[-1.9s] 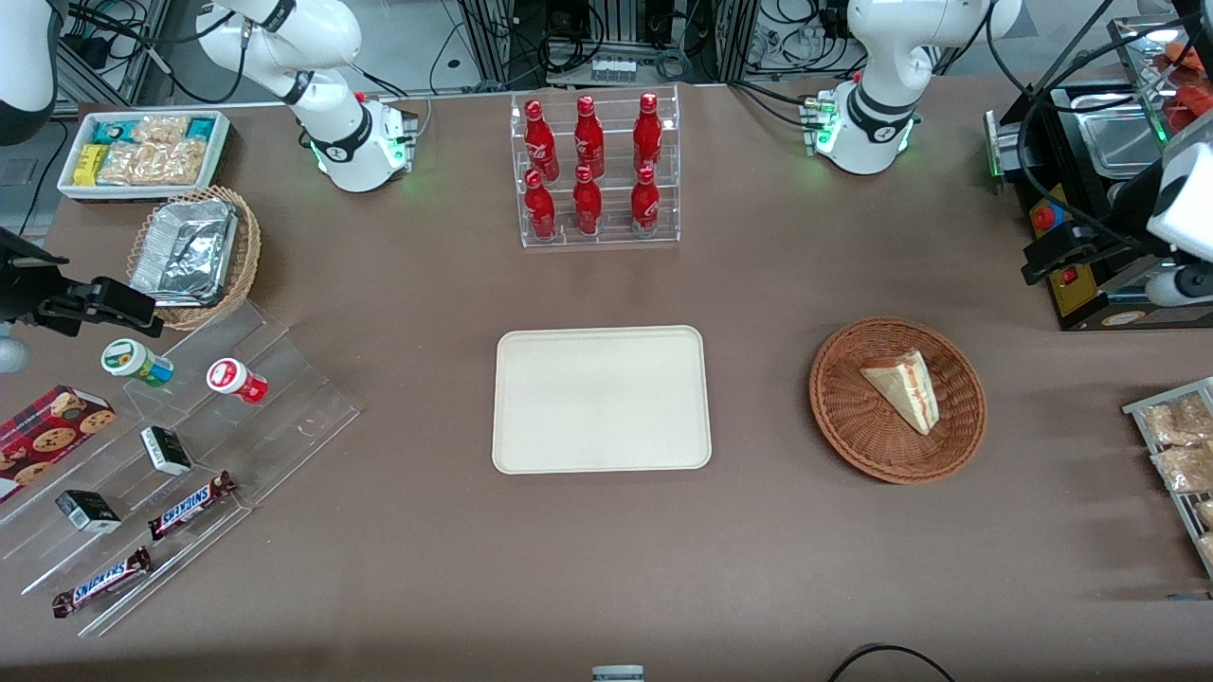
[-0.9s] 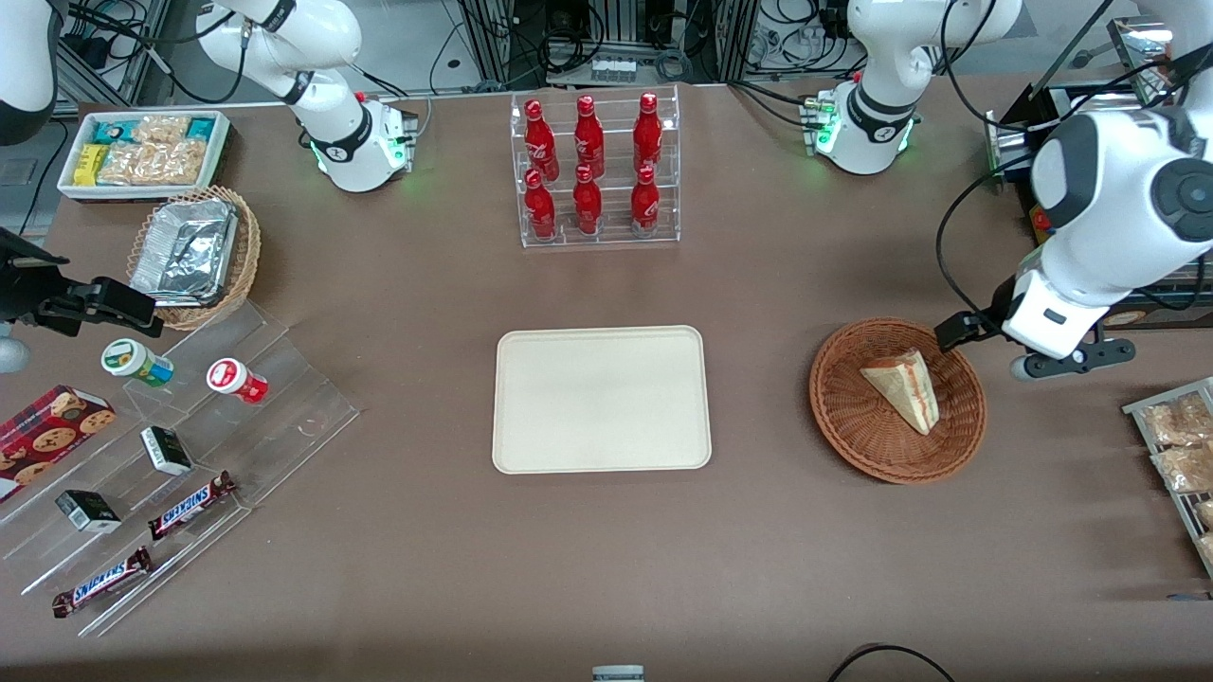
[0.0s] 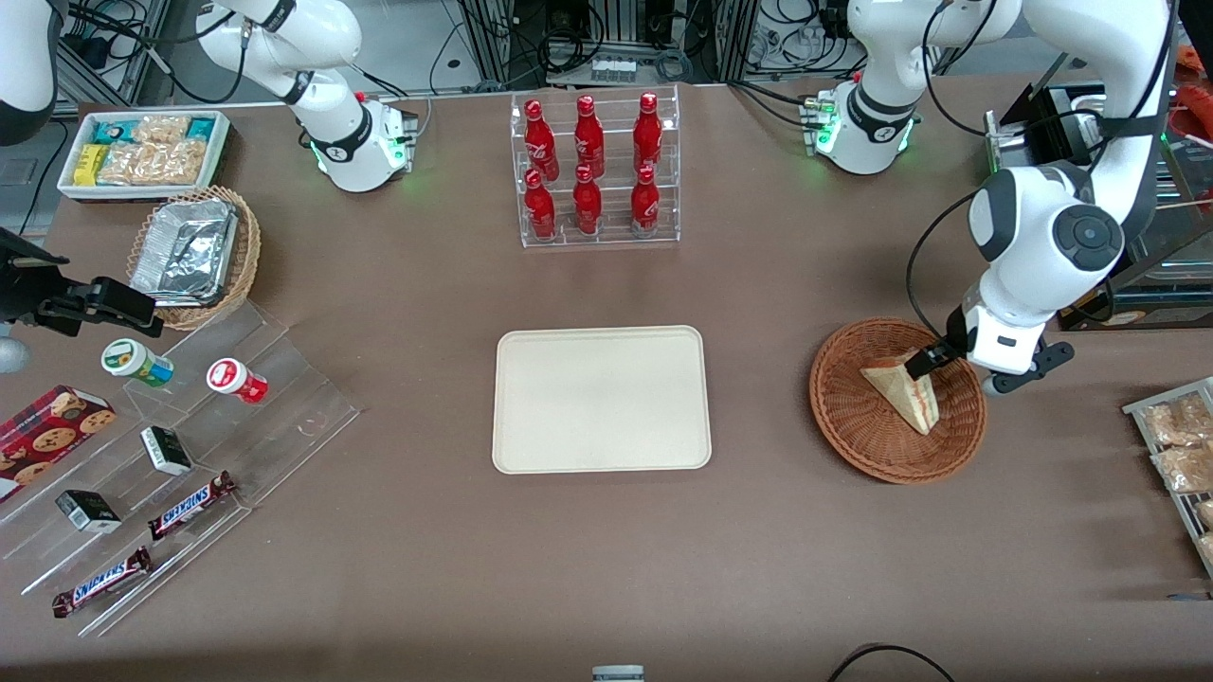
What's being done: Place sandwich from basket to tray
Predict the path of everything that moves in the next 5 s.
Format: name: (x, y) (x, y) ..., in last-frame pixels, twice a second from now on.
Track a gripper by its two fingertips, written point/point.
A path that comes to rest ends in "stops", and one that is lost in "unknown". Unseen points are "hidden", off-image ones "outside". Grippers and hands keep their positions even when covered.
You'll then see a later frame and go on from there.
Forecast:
triangular sandwich: (906, 388) (906, 388) (906, 388) (907, 388) (904, 388) (839, 386) (740, 386) (665, 391) (647, 396) stops
gripper: (914, 375)/(958, 351) (905, 376)/(947, 352) (892, 383)/(933, 358) (899, 378)/(915, 368) (903, 373)/(911, 368) (847, 373)/(857, 370) (736, 358)/(746, 357) (652, 364)/(661, 365) (648, 381)/(657, 381) (643, 381)/(666, 382) (619, 384)/(670, 384)

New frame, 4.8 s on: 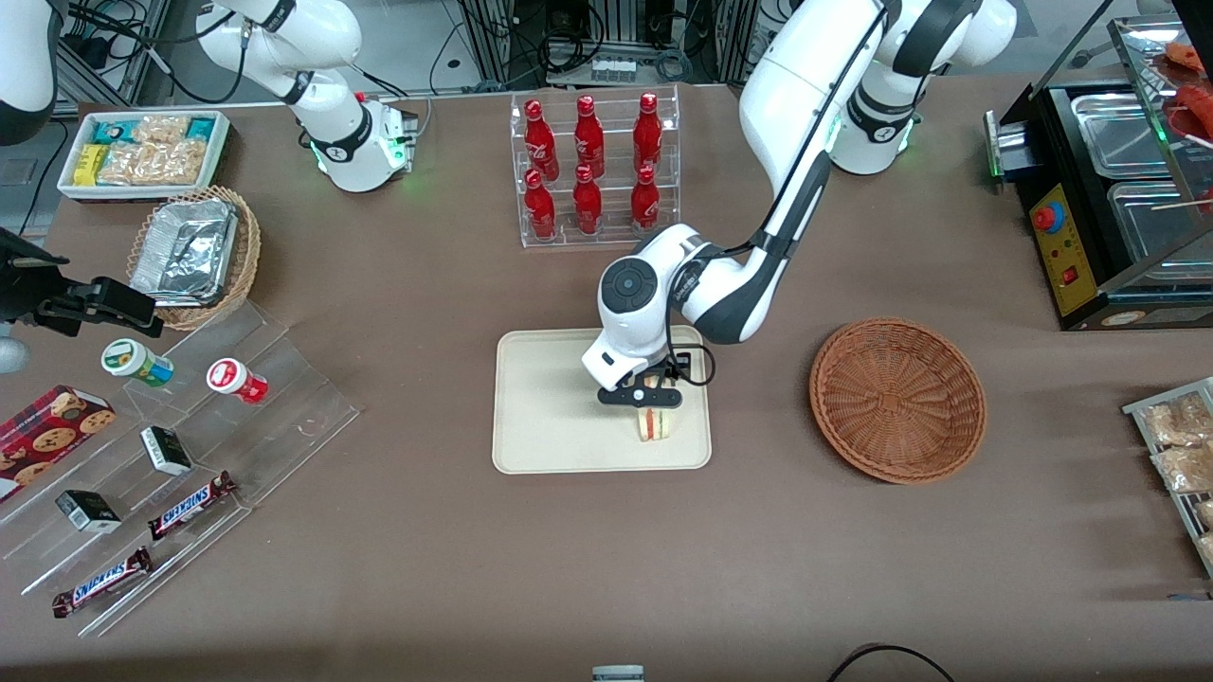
gripper: (630, 381)/(671, 382) (611, 390)/(663, 389) (622, 404)/(678, 400) (695, 429)/(756, 417) (816, 423)/(881, 413) (822, 417)/(887, 408) (830, 404)/(896, 395) (881, 395)/(947, 383) (926, 377)/(992, 368) (945, 350)/(1014, 343) (976, 318)/(1046, 309)

